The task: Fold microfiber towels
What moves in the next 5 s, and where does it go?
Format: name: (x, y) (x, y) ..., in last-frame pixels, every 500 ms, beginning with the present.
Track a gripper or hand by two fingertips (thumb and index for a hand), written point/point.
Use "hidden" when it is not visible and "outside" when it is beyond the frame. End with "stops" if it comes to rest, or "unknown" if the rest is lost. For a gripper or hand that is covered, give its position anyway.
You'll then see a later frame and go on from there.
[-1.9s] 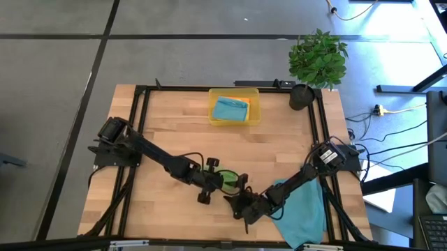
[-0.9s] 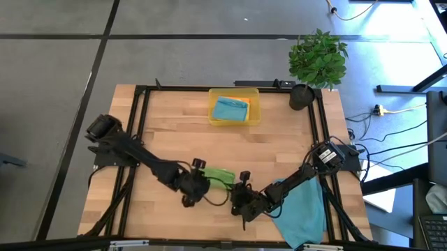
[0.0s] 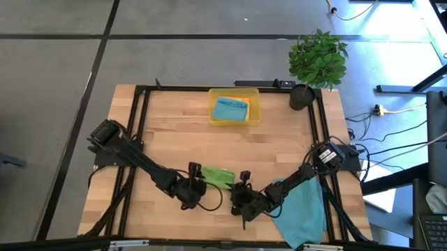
green microfiber towel: (217, 177) (218, 176) (217, 162) (220, 135) (224, 113) (225, 103) (226, 93) (226, 89) (226, 97) (226, 104) (227, 107)
hand on the left: outside outside outside outside outside outside outside (176, 240)/(183, 235) (179, 246)/(185, 241) (179, 249)/(185, 244) outside
robot's left gripper: (205, 178)/(203, 189) (204, 179)/(204, 181) (205, 165)/(205, 165) (206, 132)/(206, 132) (214, 105)/(214, 105) (217, 87)/(217, 87) (217, 90)/(217, 90) (218, 89)/(218, 89) (217, 101)/(217, 101) (215, 108)/(214, 109) (216, 111)/(214, 116)
robot's right gripper: (227, 185)/(227, 184) (227, 185)/(227, 184) (226, 171)/(226, 170) (231, 139)/(232, 138) (240, 108)/(240, 107) (243, 86)/(243, 86) (242, 89)/(243, 89) (244, 82)/(244, 81) (241, 95)/(241, 95) (238, 107)/(239, 106) (241, 114)/(242, 109)

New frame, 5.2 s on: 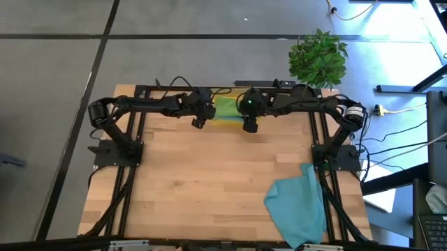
robot's left gripper: (214, 105)/(211, 112) (219, 107)/(217, 115) (227, 104)/(227, 111) (226, 104)/(227, 111) (224, 101)/(226, 108) (223, 93)/(225, 101) (219, 121)/(219, 129) (210, 154)/(210, 164) (198, 173)/(198, 183) (199, 186)/(198, 196) (207, 191)/(207, 201)
robot's right gripper: (242, 117)/(244, 109) (236, 116)/(237, 108) (241, 109)/(242, 105) (235, 111)/(236, 108) (239, 111)/(241, 108) (243, 107)/(244, 104) (255, 131)/(256, 127) (278, 178)/(279, 175) (277, 199)/(279, 195) (273, 199)/(279, 191) (268, 193)/(270, 189)

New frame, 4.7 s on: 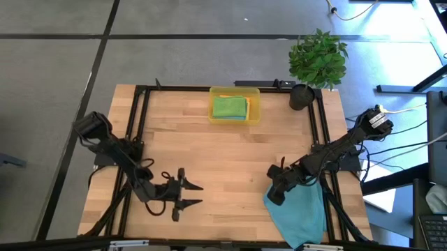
blue microfiber towel: (299, 206) (298, 205) (282, 193) (252, 174) (250, 171) (250, 171) (248, 168) (245, 166) (242, 163) (242, 164) (239, 161)
robot's left gripper: (203, 190)/(202, 200) (211, 184)/(211, 195) (222, 171)/(222, 181) (225, 147)/(228, 157) (228, 137)/(230, 149) (228, 143)/(228, 155) (227, 150)/(225, 162) (226, 158)/(221, 170) (223, 165)/(217, 175) (219, 168)/(213, 178) (223, 165)/(220, 171)
robot's right gripper: (270, 197)/(275, 189) (266, 188)/(266, 187) (249, 170)/(249, 170) (237, 149)/(237, 149) (238, 143)/(238, 143) (238, 144)/(238, 144) (236, 144)/(236, 144) (236, 141)/(236, 141) (238, 135)/(238, 135) (238, 135)/(238, 135) (240, 141)/(240, 141)

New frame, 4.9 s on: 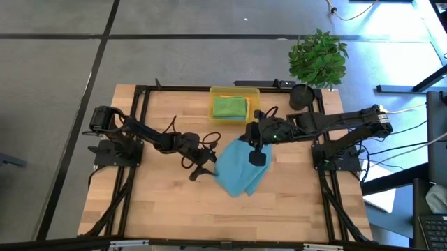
blue microfiber towel: (242, 165) (224, 147) (205, 128) (205, 133) (204, 156) (203, 166) (203, 172) (203, 178) stops
robot's left gripper: (222, 169)/(218, 177) (219, 148)/(219, 148) (195, 109)/(195, 109) (190, 122)/(190, 122) (189, 174)/(189, 174) (189, 193)/(187, 197) (189, 216)/(185, 222) (187, 201)/(185, 208) (173, 205)/(172, 212) (168, 199)/(168, 205) (170, 203)/(170, 208)
robot's right gripper: (239, 139)/(239, 139) (242, 138)/(242, 138) (241, 110)/(241, 110) (239, 126)/(239, 126) (241, 172)/(241, 172) (251, 196)/(250, 196) (239, 181)/(239, 178) (234, 178)/(234, 175) (236, 187)/(236, 183) stops

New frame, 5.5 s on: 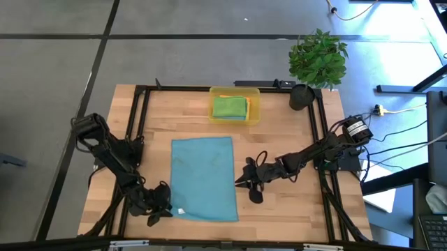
blue microfiber towel: (203, 179) (203, 179) (203, 179) (203, 180) (203, 180) (203, 180) (203, 180) (204, 181) (204, 180) (204, 172) (203, 164)
robot's left gripper: (173, 210)/(172, 216) (174, 209)/(173, 215) (177, 207)/(176, 212) (178, 207)/(178, 208) (183, 199)/(183, 199) (183, 199)/(183, 199) (183, 199)/(183, 199) (182, 205)/(182, 205) (178, 209)/(178, 209) (176, 190)/(176, 190) (176, 163)/(176, 163)
robot's right gripper: (236, 186)/(235, 183) (242, 206)/(241, 202) (237, 222)/(232, 210) (237, 220)/(233, 209) (239, 221)/(235, 210) (238, 225)/(234, 214) (238, 223)/(235, 216) (234, 218)/(234, 218) (234, 216)/(234, 216) (231, 193)/(231, 193) (227, 166)/(227, 166)

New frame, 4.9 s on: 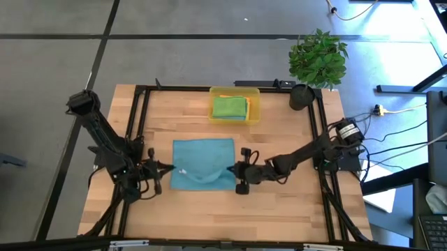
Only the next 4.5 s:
blue microfiber towel: (203, 165) (203, 162) (203, 159) (203, 157) (203, 157) (203, 157) (203, 157) (203, 156) (206, 155) (209, 160)
robot's left gripper: (176, 168)/(176, 168) (177, 152)/(177, 152) (176, 143)/(176, 143) (175, 140)/(176, 140) (177, 139)/(180, 143) (184, 151)/(186, 155) (189, 167)/(189, 167) (189, 168)/(189, 168) (184, 163)/(184, 163) (186, 157)/(187, 158)
robot's right gripper: (227, 170)/(227, 170) (227, 157)/(227, 157) (230, 148)/(230, 148) (230, 139)/(230, 139) (231, 136)/(232, 134) (227, 149)/(229, 142) (225, 144)/(225, 144) (229, 141)/(229, 141) (234, 142)/(234, 142) (242, 170)/(242, 170)

